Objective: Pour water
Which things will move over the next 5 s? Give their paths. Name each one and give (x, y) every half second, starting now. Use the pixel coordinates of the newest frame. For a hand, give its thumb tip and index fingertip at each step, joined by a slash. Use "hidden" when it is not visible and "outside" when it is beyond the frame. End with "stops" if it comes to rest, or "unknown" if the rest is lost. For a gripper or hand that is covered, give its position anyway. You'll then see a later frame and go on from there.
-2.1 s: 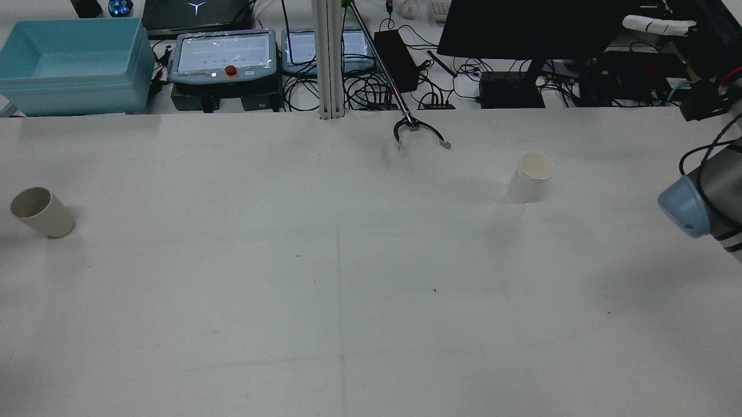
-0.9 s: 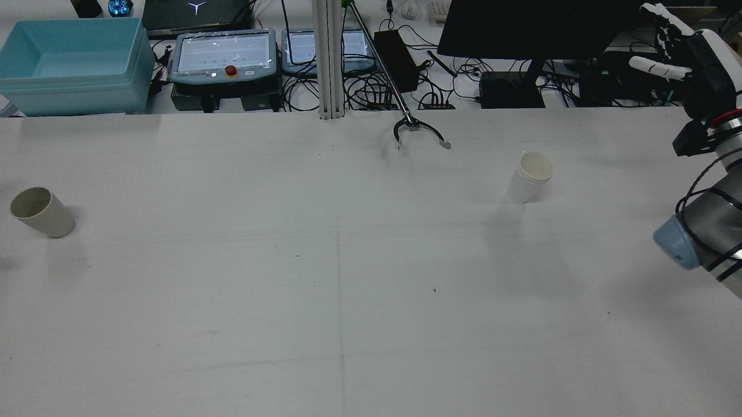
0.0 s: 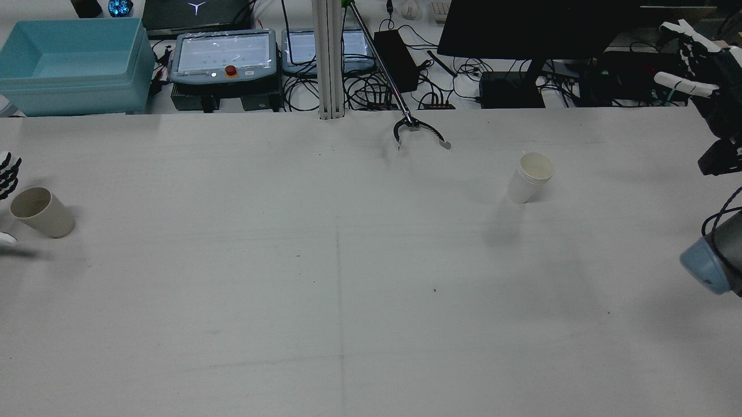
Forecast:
beige paper cup: (43, 212) (43, 212) (43, 212) (43, 212) (43, 212) (43, 211) (43, 204) (44, 197) (44, 190) (49, 185) (49, 185)
left robot hand: (16, 242)/(9, 153) (22, 240)/(18, 153) (39, 240)/(38, 154) (48, 239)/(51, 156) (50, 238)/(60, 160) (54, 236)/(66, 162) (60, 225)/(71, 163) (66, 215)/(77, 164) (71, 206)/(81, 162) (77, 202)/(87, 158) (76, 202)/(88, 158)
right robot hand: (655, 76)/(663, 23) (650, 75)/(655, 25) (653, 76)/(656, 25) (652, 76)/(654, 27) (653, 76)/(655, 27) (653, 75)/(655, 25) (646, 74)/(647, 25) (638, 73)/(640, 25) (596, 99)/(600, 49) (531, 161)/(540, 109) (545, 168)/(556, 127)

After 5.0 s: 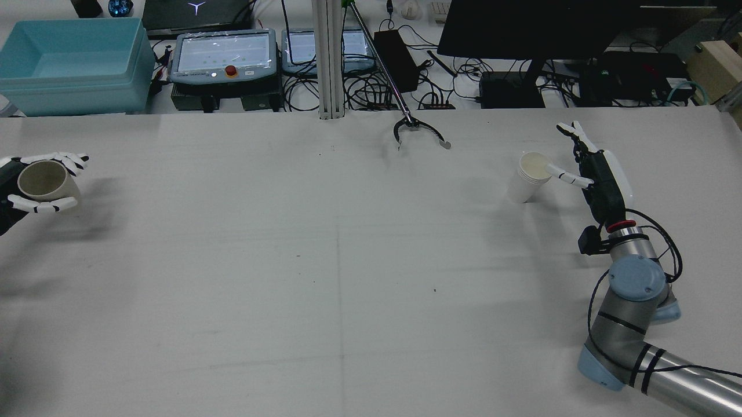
beige paper cup: (49, 185) (49, 185) (50, 185) (51, 185) (51, 185) (50, 185) (51, 184) (52, 183) (53, 183) (60, 177) (97, 162)
white paper cup: (531, 177) (531, 177) (532, 177) (532, 177) (520, 177) (518, 178) (524, 175) (533, 173) (540, 174) (552, 149) (568, 107)
left robot hand: (77, 202)/(88, 158) (76, 202)/(87, 158) (77, 202)/(89, 159) (79, 202)/(90, 160) (79, 201)/(90, 160) (79, 200)/(89, 159) (79, 200)/(90, 159) (80, 199)/(92, 157) (81, 199)/(93, 157) (87, 195)/(98, 152) (122, 181)/(134, 140)
right robot hand: (546, 167)/(556, 126) (538, 174)/(551, 136) (528, 179)/(540, 141) (517, 183)/(529, 146) (502, 180)/(510, 146) (498, 181)/(501, 160) (506, 174)/(508, 153) (513, 174)/(516, 152) (521, 173)/(524, 160) (534, 145)/(540, 134) (547, 102)/(556, 90)

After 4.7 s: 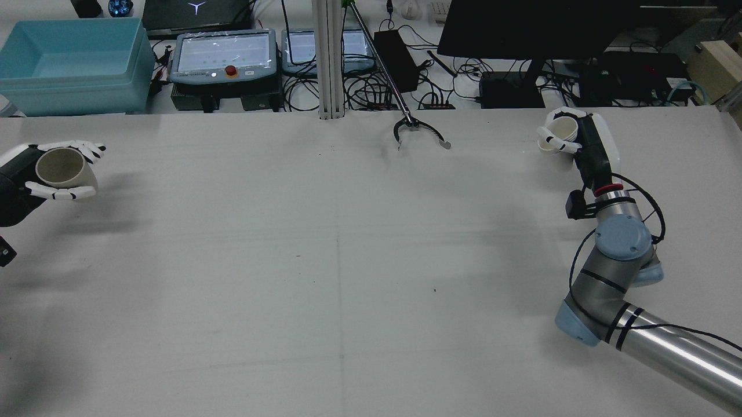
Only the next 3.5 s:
beige paper cup: (67, 173) (120, 154) (251, 172) (352, 204) (372, 212) stops
white paper cup: (559, 134) (576, 86) (581, 64) (546, 31) (482, 43) (449, 71) (436, 100) (424, 129)
left robot hand: (95, 190)/(106, 147) (143, 174)/(157, 134) (269, 199)/(285, 158) (366, 236)/(383, 190) (386, 244)/(402, 198) (386, 242)/(402, 198) stops
right robot hand: (539, 130)/(546, 119) (553, 80)/(564, 67) (558, 52)/(569, 39) (516, 28)/(530, 10) (448, 57)/(460, 15) (416, 93)/(424, 44) (406, 125)/(411, 81) (396, 157)/(397, 118)

